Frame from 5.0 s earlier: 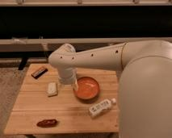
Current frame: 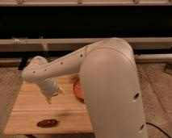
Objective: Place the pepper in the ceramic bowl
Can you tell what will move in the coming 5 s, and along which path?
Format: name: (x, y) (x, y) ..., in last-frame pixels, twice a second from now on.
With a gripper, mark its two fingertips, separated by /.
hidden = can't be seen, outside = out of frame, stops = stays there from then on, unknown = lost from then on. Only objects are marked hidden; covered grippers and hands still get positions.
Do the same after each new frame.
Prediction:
robot's right gripper: (50, 103)/(64, 93) (51, 104)/(65, 94) (50, 107)/(64, 96) (50, 108)/(63, 97) (49, 109)/(63, 98) (48, 110)/(62, 99) (47, 109)/(61, 99) (47, 109)/(60, 99) (47, 109)/(61, 98) stops

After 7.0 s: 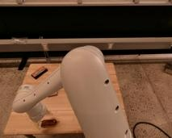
dark red pepper: (47, 123) (47, 123) (48, 123) (49, 122) (50, 119) (53, 114) (56, 108) (59, 100) (65, 90) (71, 86) (79, 87)
robot's right gripper: (38, 129)/(50, 113) (40, 130)/(52, 114) (44, 127)/(51, 118) (48, 122)/(48, 121) (49, 119)/(50, 117) (51, 114)/(51, 113) (54, 108)/(55, 107) (56, 100)/(56, 99) (62, 89)/(63, 88) (70, 85)/(71, 84) (72, 88)/(81, 82)

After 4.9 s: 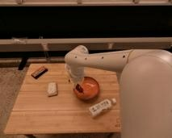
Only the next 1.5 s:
dark red pepper: (78, 86) (84, 89) (90, 89) (92, 88)
robot's right gripper: (72, 87)/(80, 82) (75, 92)/(90, 82) (75, 91)/(90, 81) (74, 90)/(90, 80)

